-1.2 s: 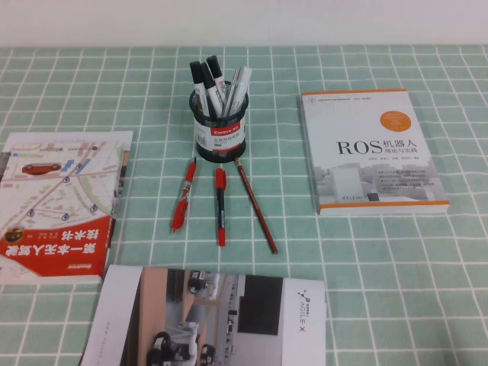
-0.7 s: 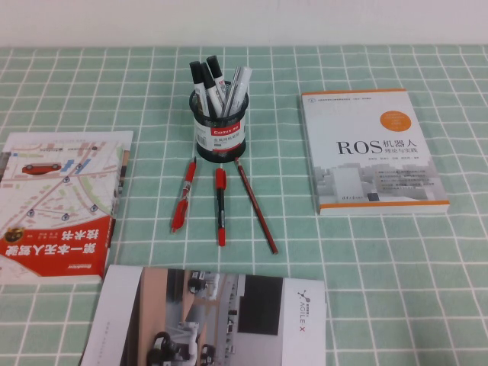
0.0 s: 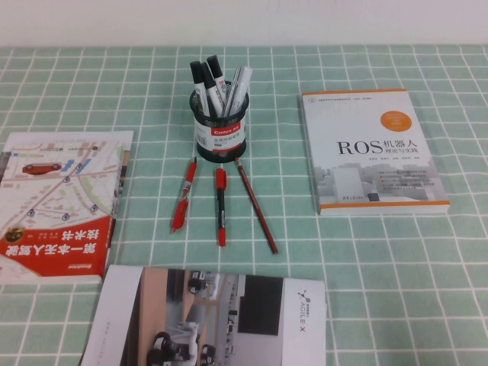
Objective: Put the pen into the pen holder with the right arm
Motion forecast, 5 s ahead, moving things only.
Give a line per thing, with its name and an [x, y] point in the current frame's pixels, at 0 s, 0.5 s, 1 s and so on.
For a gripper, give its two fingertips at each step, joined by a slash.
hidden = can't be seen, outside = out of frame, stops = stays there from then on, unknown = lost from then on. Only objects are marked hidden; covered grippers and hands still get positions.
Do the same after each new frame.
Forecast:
dark red pencil: [256, 205] [256, 205] [256, 205] [256, 205] [256, 205] [256, 205] [261, 210] [262, 182] [247, 123] [209, 44] [194, 59]
robot's right gripper: outside outside [398, 223]/[398, 223] [288, 188]/[288, 188] [244, 191]/[259, 186] [246, 204]/[260, 199] [253, 202]/[256, 201] [281, 206]/[283, 205] [236, 107]/[238, 106] [207, 43]/[210, 42] [194, 62]/[196, 61]

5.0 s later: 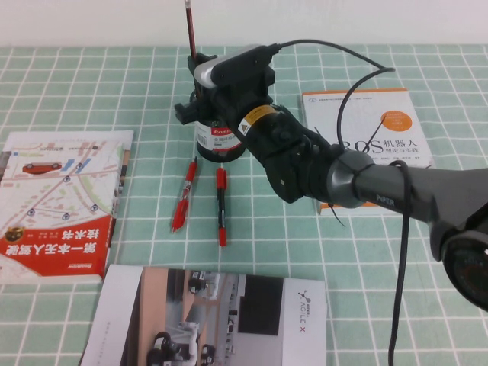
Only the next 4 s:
dark red pencil: [194, 59] [194, 79] [194, 86] stops
robot's right gripper: [194, 62]/[196, 61] [188, 87]/[210, 78] [216, 78]/[217, 77] [345, 139]/[345, 139] outside outside outside outside outside

